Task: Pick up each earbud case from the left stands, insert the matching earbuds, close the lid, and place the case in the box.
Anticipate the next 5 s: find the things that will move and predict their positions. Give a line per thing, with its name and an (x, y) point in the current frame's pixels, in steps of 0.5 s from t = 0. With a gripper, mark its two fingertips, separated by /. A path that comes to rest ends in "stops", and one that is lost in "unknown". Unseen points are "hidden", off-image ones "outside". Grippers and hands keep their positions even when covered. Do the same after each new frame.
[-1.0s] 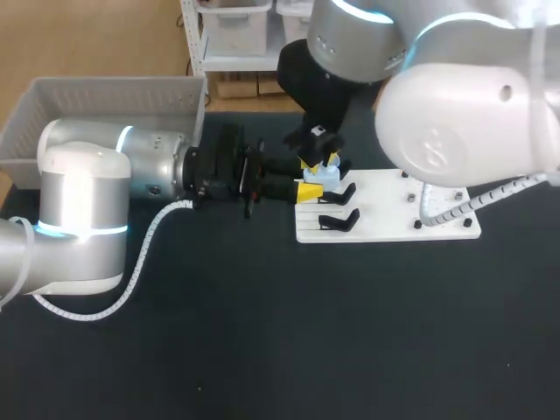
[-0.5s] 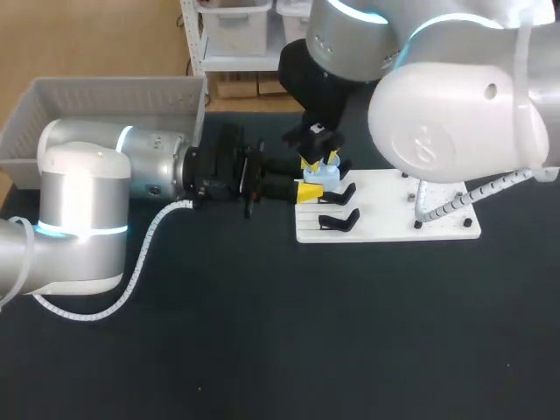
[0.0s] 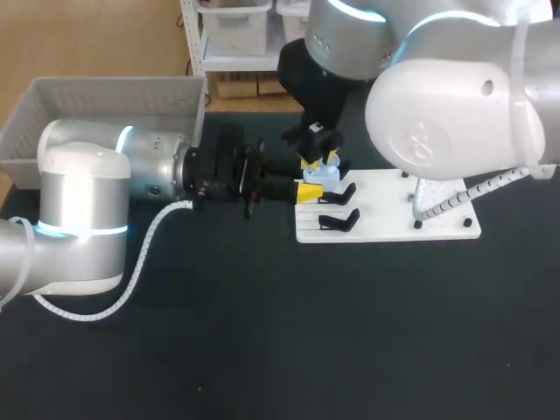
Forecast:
light blue earbud case: (322, 173) (322, 173) (322, 173) (322, 173) (322, 173) (322, 173) (322, 172) (322, 173) (322, 174) (312, 171) (242, 137)
robot's left gripper: (323, 175)/(322, 187) (323, 175)/(322, 187) (323, 175)/(322, 187) (323, 175)/(322, 187) (323, 175)/(322, 187) (323, 175)/(322, 187) (323, 175)/(322, 187) (323, 175)/(322, 187) (323, 175)/(322, 187) (321, 173)/(320, 184) (249, 134)/(250, 145)
robot's right gripper: (313, 165)/(322, 160) (315, 167)/(323, 162) (313, 169)/(322, 164) (312, 169)/(320, 164) (304, 172)/(327, 157) (314, 113)/(368, 101) (340, 118)/(396, 122) (340, 142)/(396, 139) (339, 156)/(397, 152) (339, 120)/(398, 119) (373, 132)/(428, 131)

